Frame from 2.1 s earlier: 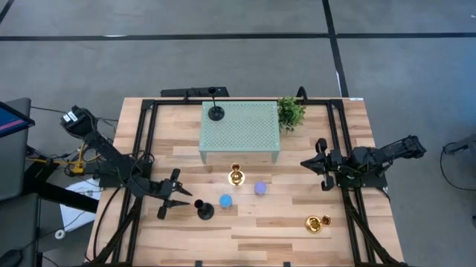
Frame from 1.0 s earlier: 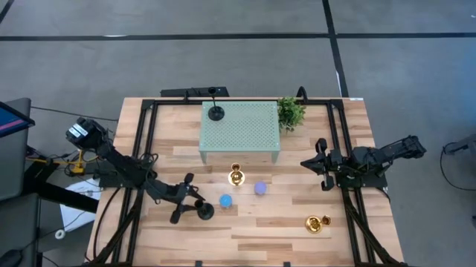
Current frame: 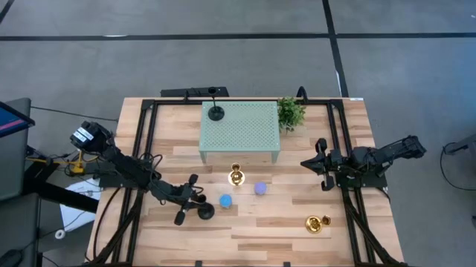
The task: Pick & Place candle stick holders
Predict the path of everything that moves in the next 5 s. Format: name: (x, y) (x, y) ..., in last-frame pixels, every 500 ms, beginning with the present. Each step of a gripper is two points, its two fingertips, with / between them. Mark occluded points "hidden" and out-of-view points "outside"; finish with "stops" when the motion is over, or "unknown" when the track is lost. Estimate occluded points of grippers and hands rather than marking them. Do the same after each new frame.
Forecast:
black candlestick holder: (205, 207) (208, 196) (211, 175) (214, 148) (216, 125) stops
robot's left gripper: (208, 207)/(208, 207) (212, 200)/(212, 201) (214, 172)/(214, 173) (216, 129)/(216, 130) (220, 122)/(220, 123) (219, 122)/(220, 123) (216, 118)/(219, 122) (210, 121)/(213, 126) (203, 145)/(204, 150) (198, 169)/(197, 172) (191, 170)/(190, 171)

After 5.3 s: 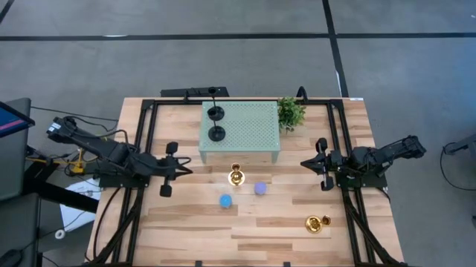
black candlestick holder: (216, 125) (216, 125) (216, 125) (216, 125) (216, 125) (216, 125) (210, 124) (206, 122) stops
mint green perforated shelf: (239, 129) (239, 129) (239, 129) (239, 129) (239, 129) (239, 129) (234, 128) (230, 127) stops
robot's left gripper: (193, 172)/(193, 172) (198, 173)/(198, 174) (201, 164)/(201, 165) stops
robot's right gripper: (301, 163)/(301, 163) (301, 163)/(301, 163) (301, 164)/(301, 164) (301, 163)/(301, 163) (292, 167)/(292, 167) (277, 169)/(277, 169) (257, 170)/(257, 170) (258, 178)/(258, 178) (260, 183)/(260, 183) (259, 170)/(259, 170) (262, 163)/(262, 163)

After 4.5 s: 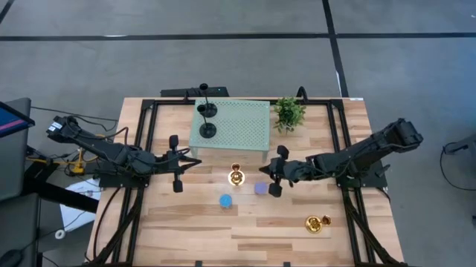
robot's right gripper: (259, 170)/(259, 170) (262, 163)/(262, 163) (260, 156)/(260, 156) (263, 154)/(263, 154) (266, 152)/(266, 152) (266, 152)/(266, 152) (263, 177)/(263, 177) (248, 178)/(248, 178) (240, 179)/(241, 174) (235, 178)/(237, 170) (234, 175)/(235, 171)

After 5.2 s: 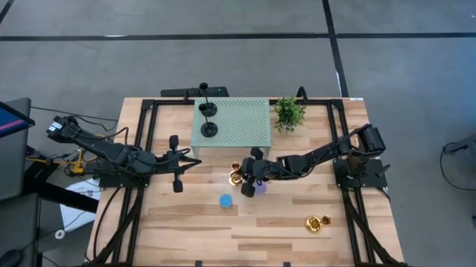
gold candlestick holder: (237, 175) (237, 173) (236, 160) (230, 125) (230, 109) (226, 102) (228, 103) (230, 104) stops
robot's right gripper: (235, 173)/(235, 172) (235, 172)/(235, 172) (234, 159)/(234, 159) (231, 117)/(231, 117) (230, 105)/(230, 105) (225, 99)/(225, 99) (228, 96)/(228, 96) (229, 98)/(230, 97) (234, 102)/(235, 99) (258, 116)/(259, 112) (269, 135)/(270, 132)

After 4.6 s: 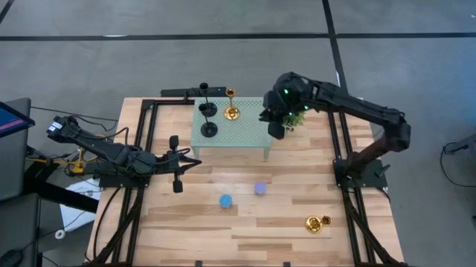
robot's right gripper: (259, 119)/(260, 116) (273, 138)/(273, 135) (277, 149)/(277, 147) (273, 170)/(273, 167) (272, 177)/(273, 175) (267, 189)/(269, 188) (265, 197)/(266, 195) (265, 187)/(267, 186) (263, 185)/(265, 183) stops

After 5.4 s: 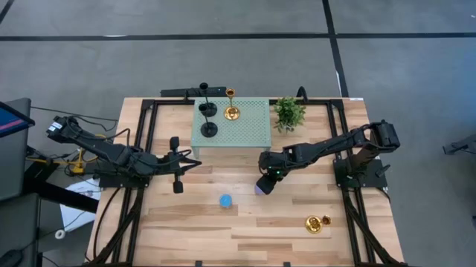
small purple candle: (260, 188) (260, 188) (260, 190) (258, 194) stops
robot's right gripper: (263, 184)/(264, 182) (262, 184)/(264, 182) (263, 187)/(264, 185) (258, 193)/(260, 191) (262, 187)/(262, 187) (264, 189)/(264, 189) (263, 192)/(265, 190) (262, 192)/(263, 190) (263, 191)/(264, 189) (261, 196)/(262, 194) (262, 194)/(262, 194)

